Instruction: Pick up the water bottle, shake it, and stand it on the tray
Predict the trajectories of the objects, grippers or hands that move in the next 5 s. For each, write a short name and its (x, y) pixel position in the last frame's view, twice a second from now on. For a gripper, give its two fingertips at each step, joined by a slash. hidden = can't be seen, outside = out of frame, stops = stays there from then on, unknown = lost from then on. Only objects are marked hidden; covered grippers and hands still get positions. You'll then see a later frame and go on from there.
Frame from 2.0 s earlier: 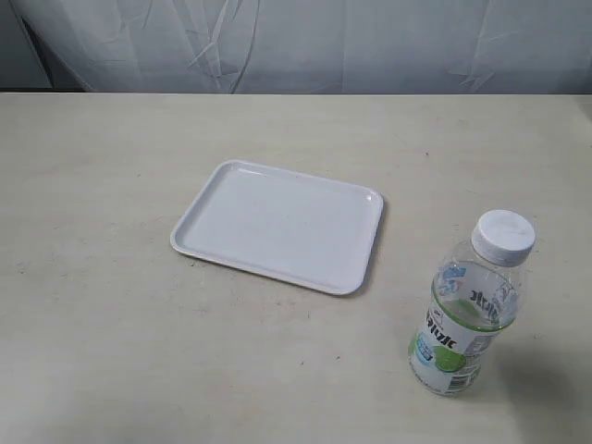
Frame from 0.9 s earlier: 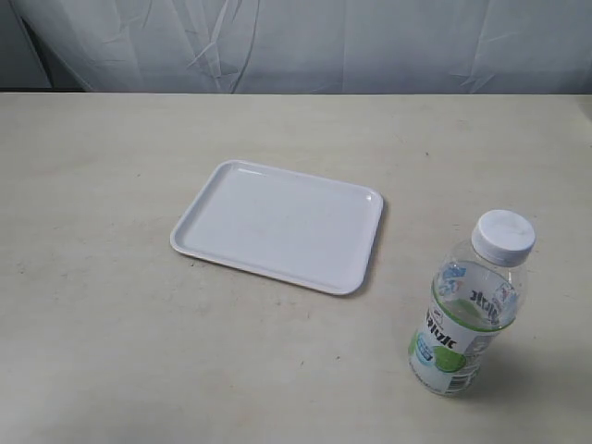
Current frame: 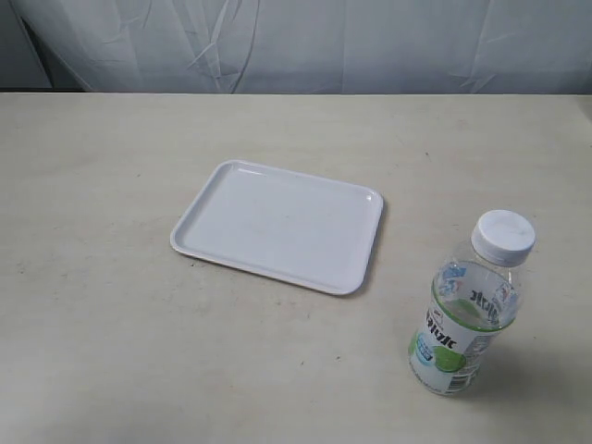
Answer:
clear water bottle with white cap: (470, 306) (470, 306) (470, 306) (470, 306) (470, 306) (470, 306) (470, 306) (470, 306) (466, 298) (455, 293) (438, 264)
robot's right gripper: outside (585, 339)/(585, 339) (547, 369)/(547, 369) outside (589, 253)/(589, 253) (519, 378)/(519, 378) (444, 388)/(540, 383) (423, 325)/(535, 310) (401, 315)/(509, 296) (412, 315)/(476, 302) (303, 347)/(362, 314)

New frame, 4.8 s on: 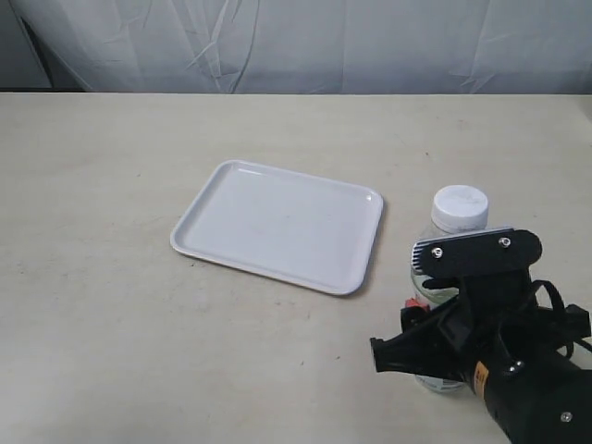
clear water bottle with white cap: (449, 290) (421, 224) (403, 247) (385, 256) (443, 219) (440, 168) (407, 143) (396, 147) (348, 149) (293, 132) (287, 148)
robot's right gripper: (407, 317)/(471, 303) (355, 265)/(422, 240) (333, 214)/(407, 195) (314, 246)/(386, 221) (326, 284)/(395, 249) (346, 204)/(421, 180) (359, 214)/(433, 196) (326, 187)/(386, 167) (335, 180)/(380, 160) (265, 148)/(302, 128) (258, 163)/(295, 139)

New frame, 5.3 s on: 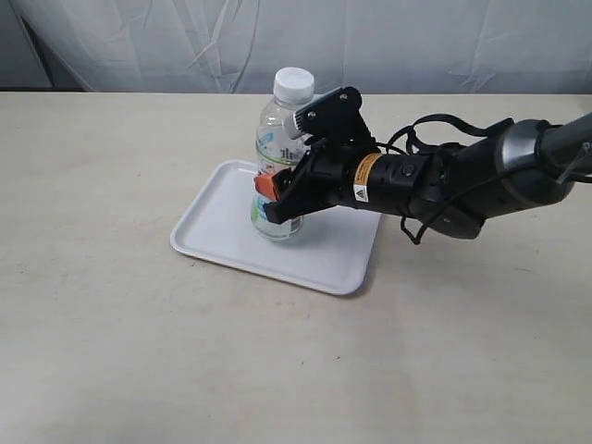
robot's right gripper: (260, 182)/(295, 158) (271, 187)/(306, 164) (274, 184)/(310, 162) (270, 188)/(318, 163) (269, 211)/(318, 182) (336, 242)/(355, 230) (435, 229)/(435, 229) (563, 281)/(563, 281) outside outside outside

